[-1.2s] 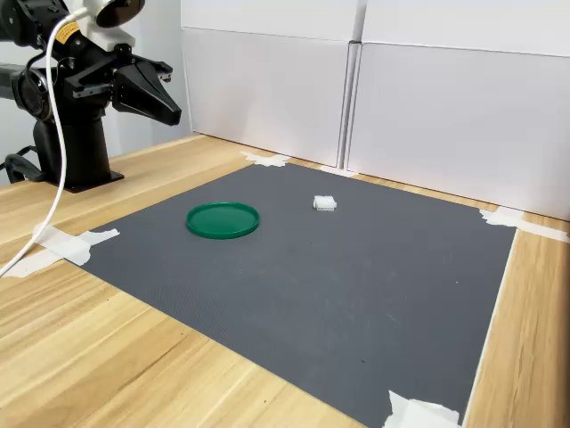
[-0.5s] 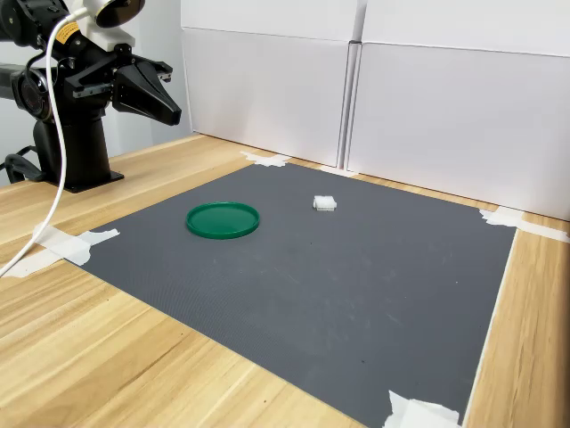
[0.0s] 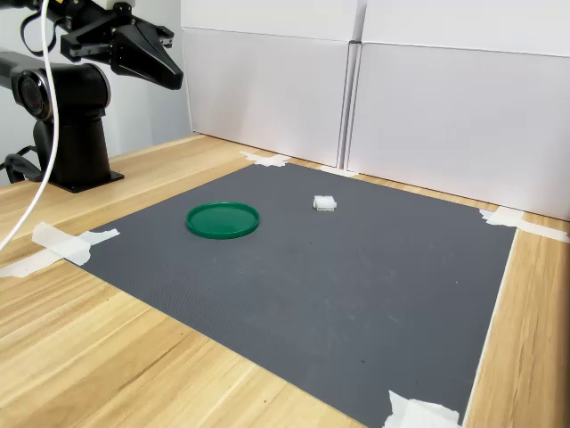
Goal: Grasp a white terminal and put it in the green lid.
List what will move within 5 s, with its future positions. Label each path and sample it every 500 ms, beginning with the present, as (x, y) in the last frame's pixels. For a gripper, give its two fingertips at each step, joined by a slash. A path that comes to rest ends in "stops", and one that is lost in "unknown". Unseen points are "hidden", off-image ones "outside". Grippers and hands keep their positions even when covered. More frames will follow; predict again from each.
white terminal block: (325, 203) (325, 203) (325, 203) (325, 203) (325, 203) (325, 203) (325, 203) (325, 203) (325, 203) (327, 203) (329, 189)
gripper: (177, 86)/(177, 86) (212, 81)/(212, 81) (274, 109)/(274, 109) (301, 115)/(302, 115) (304, 123)/(330, 126) (293, 137)/(326, 147) (297, 165)/(331, 179) (299, 172)/(333, 187) (302, 187)/(336, 204) (305, 195)/(335, 211) (309, 197)/(321, 204)

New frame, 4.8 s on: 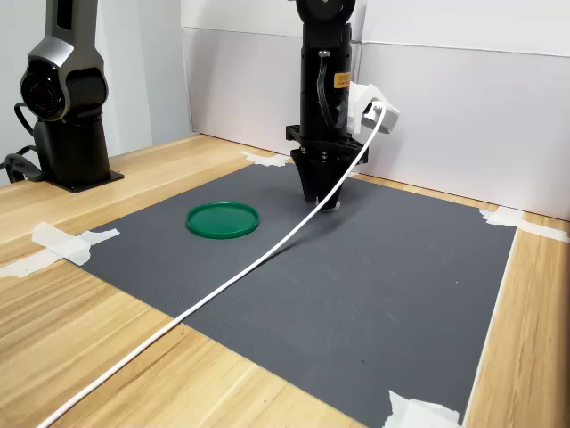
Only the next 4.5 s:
white terminal block: (328, 203) (313, 170) (243, 162) (211, 193) (208, 215) stops
gripper: (313, 199)/(327, 207) (312, 156)/(325, 160) (218, 161)/(226, 168) (195, 188)/(202, 196) (197, 195)/(211, 214) (247, 102)/(251, 99) outside (166, 61)/(166, 61) (159, 114)/(159, 114) (157, 145)/(157, 145)

